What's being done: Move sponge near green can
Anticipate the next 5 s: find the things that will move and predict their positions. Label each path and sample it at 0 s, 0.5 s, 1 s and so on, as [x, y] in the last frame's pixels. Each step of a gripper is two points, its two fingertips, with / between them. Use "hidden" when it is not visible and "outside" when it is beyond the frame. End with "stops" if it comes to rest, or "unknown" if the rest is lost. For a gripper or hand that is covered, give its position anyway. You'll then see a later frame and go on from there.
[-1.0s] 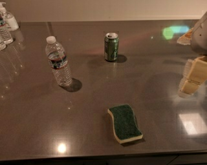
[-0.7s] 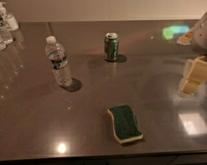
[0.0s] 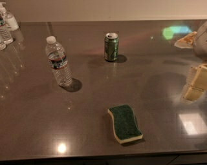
green and yellow sponge: [125, 123] [125, 123] [125, 123] [125, 123] [125, 123] [125, 123] [125, 123] [124, 122] [122, 119] [126, 100] [130, 83]
robot gripper: [175, 45]/[184, 102] [162, 58]/[175, 117] [148, 72]/[165, 132] [141, 80]/[159, 140] [135, 87]/[153, 145] [129, 91]/[147, 149] [124, 96]/[140, 148] [120, 100]/[133, 143] [118, 101]/[128, 136] [124, 84]/[131, 115] [129, 69]/[133, 97]

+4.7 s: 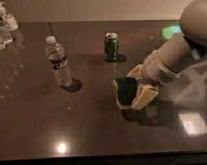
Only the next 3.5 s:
green and yellow sponge: [127, 93] [131, 78] [132, 70] [132, 65] [133, 61] [130, 62] [129, 64] [129, 66]
robot gripper: [126, 77]/[132, 107] [131, 64]/[134, 91] [133, 58]/[134, 82] [134, 55]/[133, 77] [135, 52]/[133, 72] [132, 53]/[130, 73] [133, 49]/[129, 76] [135, 46]/[130, 78]

